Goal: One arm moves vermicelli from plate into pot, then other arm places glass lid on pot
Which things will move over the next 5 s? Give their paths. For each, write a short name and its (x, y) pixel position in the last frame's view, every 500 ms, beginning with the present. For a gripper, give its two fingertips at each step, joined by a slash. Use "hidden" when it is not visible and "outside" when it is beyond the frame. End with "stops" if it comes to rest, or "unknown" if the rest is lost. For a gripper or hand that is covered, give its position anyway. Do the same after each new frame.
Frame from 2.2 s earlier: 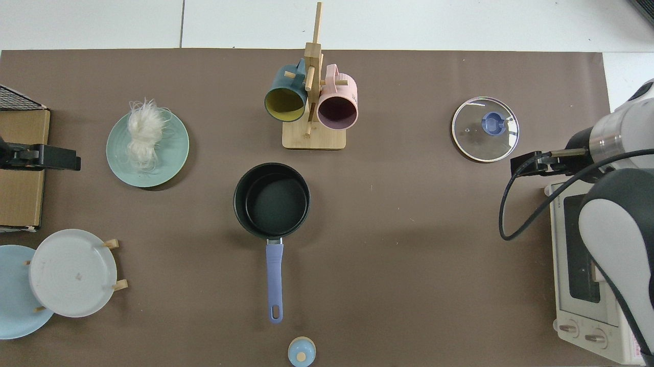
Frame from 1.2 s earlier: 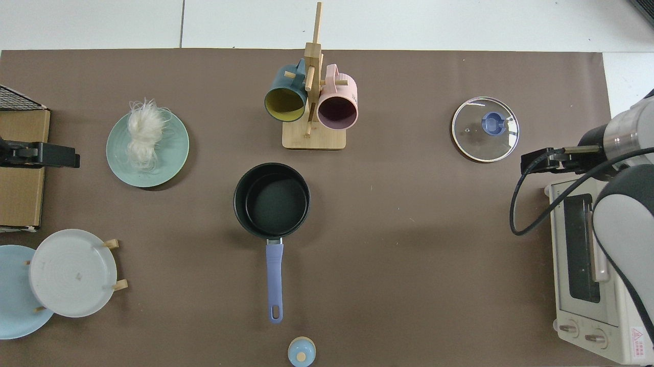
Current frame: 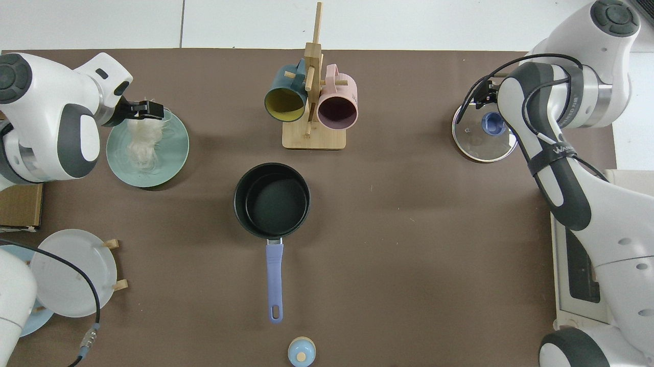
white vermicelli bundle: (145, 136) (145, 136) (145, 136) (144, 135) (147, 148) (217, 178) (251, 195) (269, 206) (272, 204) (275, 199) (275, 199)
glass lid with blue knob: (485, 129) (485, 129) (485, 129) (485, 129) (485, 129) (487, 128) (497, 122) (508, 120) (510, 141) (449, 169) (333, 190)
robot's left gripper: (157, 114)/(120, 116) (166, 125)/(130, 126) (166, 131)/(137, 133) (155, 129)/(140, 130) (146, 135)/(131, 137) (232, 167)/(216, 170) (267, 185)/(252, 188) (278, 194)/(265, 196) (283, 188)/(260, 193) (220, 160)/(174, 169) (155, 165)/(102, 161)
robot's right gripper: (518, 106)/(482, 104) (511, 113)/(476, 111) (505, 121)/(472, 120) (508, 124)/(474, 123) (509, 126)/(475, 126) (509, 123)/(486, 124) (510, 117)/(487, 118) (534, 111)/(506, 112) (546, 137)/(515, 139) (484, 158)/(452, 161) (369, 188)/(335, 188)

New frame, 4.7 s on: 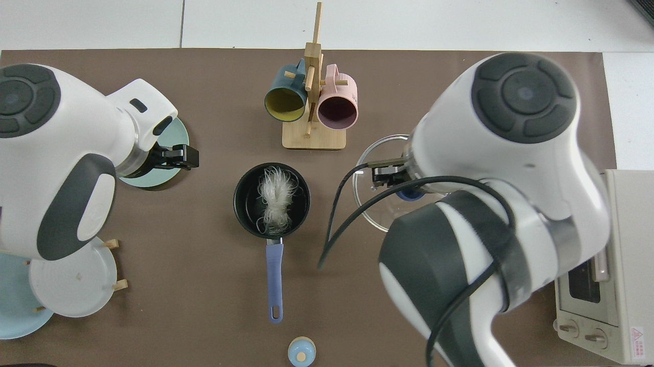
glass lid with blue knob: (402, 183) (289, 195) hidden hidden hidden hidden (272, 201) stops
robot's left gripper: (190, 164)/(140, 167) (144, 164)/(90, 161) (134, 166)/(80, 169) (123, 165)/(70, 170) (121, 164)/(69, 170) (118, 161)/(67, 167) (108, 160)/(56, 165) (106, 161)/(53, 165) (99, 165)/(46, 169) stops
robot's right gripper: (433, 176)/(400, 178) (328, 187)/(296, 185) (299, 193)/(271, 192) (287, 196)/(261, 196) (286, 196)/(261, 195) (286, 195)/(261, 195) (291, 196)/(250, 196) (303, 183)/(257, 180) (382, 180)/(334, 177) (467, 158)/(425, 151) (525, 144)/(483, 138)

